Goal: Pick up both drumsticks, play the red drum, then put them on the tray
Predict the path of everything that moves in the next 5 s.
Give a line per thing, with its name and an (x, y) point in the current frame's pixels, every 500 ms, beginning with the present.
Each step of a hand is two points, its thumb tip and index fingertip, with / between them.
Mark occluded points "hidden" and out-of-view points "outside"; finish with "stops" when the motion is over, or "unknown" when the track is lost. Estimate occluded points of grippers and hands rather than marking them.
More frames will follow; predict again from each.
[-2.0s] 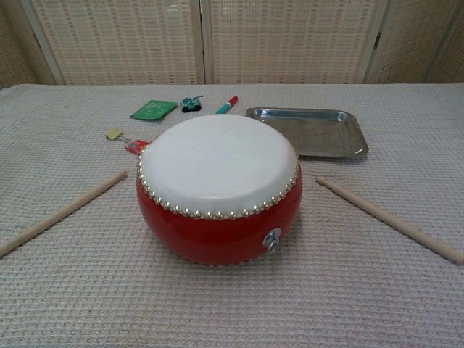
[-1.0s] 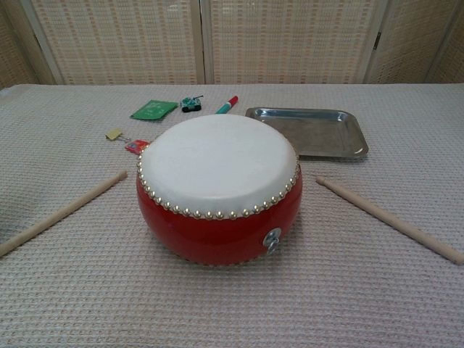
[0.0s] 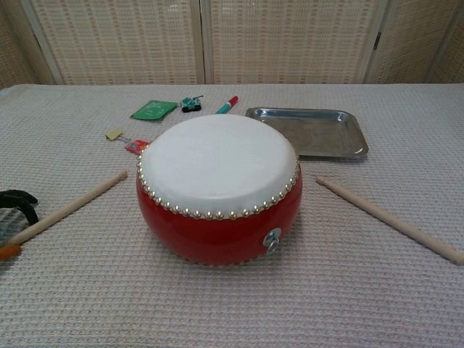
wooden drumstick: (59, 215) (57, 214) (42, 225) (31, 224) (32, 225) (32, 226) (24, 206) (14, 176) (18, 179) (19, 182) (15, 188)
left robot hand: (19, 249)/(35, 223) (5, 249)/(17, 228) (0, 248)/(1, 219) outside (11, 237)/(26, 217) (19, 236)/(26, 222) (13, 217)/(18, 202) (3, 184)/(10, 167) (2, 164)/(17, 152) (5, 154)/(29, 141) (11, 156)/(25, 147)

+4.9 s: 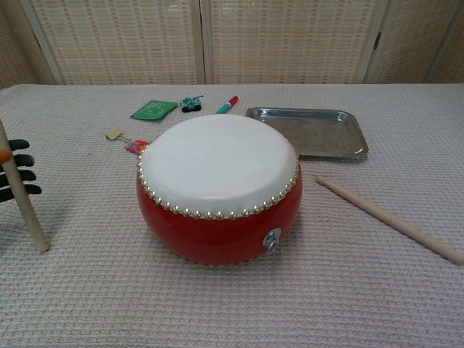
wooden drumstick: (17, 185) (7, 203) (7, 210) (3, 228) (2, 257) (3, 265) hidden hidden hidden hidden hidden
left robot hand: (9, 154)/(28, 144) (15, 165)/(14, 156) (20, 169)/(12, 159) (30, 181)/(12, 170) (22, 203)/(7, 190) (31, 224)/(13, 210) (34, 228)/(14, 220) (23, 218)/(8, 213) outside outside outside

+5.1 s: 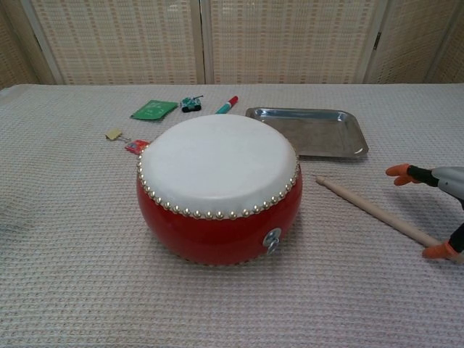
wooden drumstick: (392, 220) (394, 209) (394, 208) (394, 209) (385, 196) (394, 148) (412, 132) (412, 143) (425, 144) (434, 152) (436, 155)
right robot hand: (425, 253)/(387, 172) (433, 224)/(404, 172) (376, 209)/(362, 183) (353, 207)/(348, 192) (356, 196)/(350, 185) (387, 130)/(380, 125) (421, 104)/(409, 97) (414, 119)/(387, 107) (420, 140)/(408, 131) (406, 167)/(413, 158) (387, 188)/(408, 182)

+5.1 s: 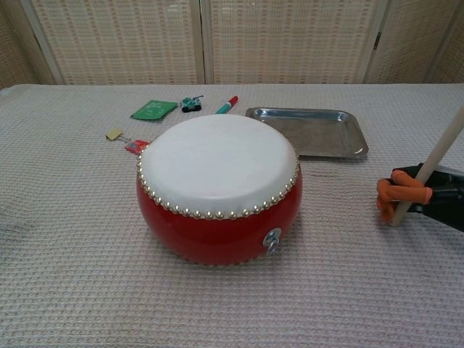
wooden drumstick: hidden hidden hidden hidden hidden (55, 79) (98, 104) (144, 130) (135, 100) (141, 130) (120, 94)
wooden drumstick: (436, 155) (418, 148) (402, 154) (405, 161) (388, 143) (317, 101) (312, 99) (302, 59) (317, 109) (299, 77) (305, 115)
left robot hand: outside outside outside outside outside (85, 102)/(70, 96) (103, 121)/(90, 117) (131, 139)/(120, 136) (120, 110)/(108, 107) (124, 138)/(113, 135) (107, 108)/(95, 105)
right robot hand: (384, 191)/(407, 185) (371, 186)/(412, 187) (371, 178)/(415, 182) (386, 178)/(427, 175) (380, 160)/(413, 150) (317, 117)/(339, 105) (315, 115)/(334, 102) (302, 78)/(328, 64) (318, 124)/(338, 111) (300, 94)/(325, 80) (304, 131)/(323, 119)

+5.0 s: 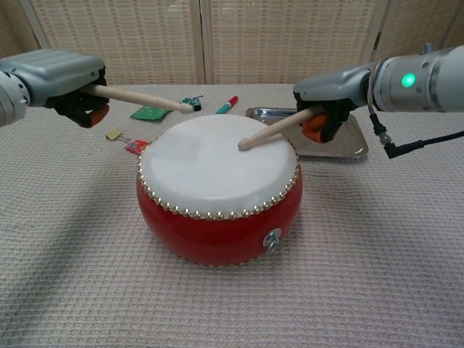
wooden drumstick: (120, 94) (123, 109) (118, 100) (118, 102) (124, 122) (123, 119) (118, 106) (105, 81) (97, 74) (78, 71) (66, 74)
wooden drumstick: (305, 115) (299, 93) (295, 111) (296, 96) (289, 77) (290, 80) (293, 96) (297, 117) (296, 113) (317, 83) (336, 90)
left robot hand: (107, 108)/(95, 105) (107, 118)/(96, 115) (106, 111)/(94, 108) (105, 113)/(93, 110) (110, 130)/(99, 127) (110, 128)/(98, 125) (106, 117)/(94, 113) (95, 95)/(82, 92) (87, 90)/(74, 86) (71, 89)/(58, 86) (60, 93)/(47, 90)
right robot hand: (304, 131)/(323, 119) (299, 109)/(323, 95) (296, 126)/(316, 113) (296, 112)/(319, 99) (290, 94)/(315, 80) (291, 96)/(316, 83) (294, 114)/(316, 102) (298, 133)/(317, 122) (297, 127)/(316, 115) (316, 99)/(336, 87) (336, 105)/(352, 95)

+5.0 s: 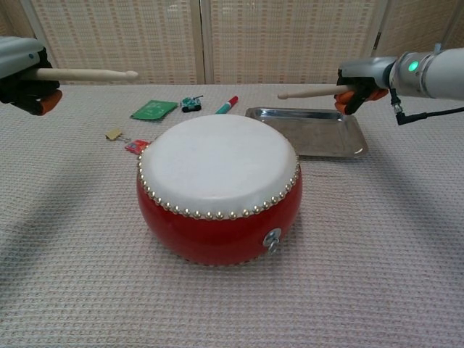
wooden drumstick: (66, 74) (59, 77) (62, 75) (90, 67) (137, 81) (166, 86) (179, 86) (188, 86) (196, 87) stops
wooden drumstick: (336, 90) (313, 111) (312, 133) stops
left robot hand: (60, 93)/(47, 90) (53, 96)/(41, 93) (57, 95)/(44, 91) (86, 84)/(71, 81) (125, 92)/(112, 89) (148, 95)/(135, 91) (157, 94)/(145, 91) (163, 95)/(151, 91) (167, 95)/(156, 91) (167, 104)/(157, 100) (168, 120)/(193, 62)
right robot hand: (336, 105)/(352, 95) (317, 128)/(320, 117) (303, 131)/(294, 97) (282, 99)/(263, 63) (299, 78)/(271, 40) (263, 112)/(241, 79) (226, 126)/(212, 91) (202, 120)/(196, 98) (185, 104)/(189, 94) (184, 99)/(190, 88) (187, 95)/(194, 81)

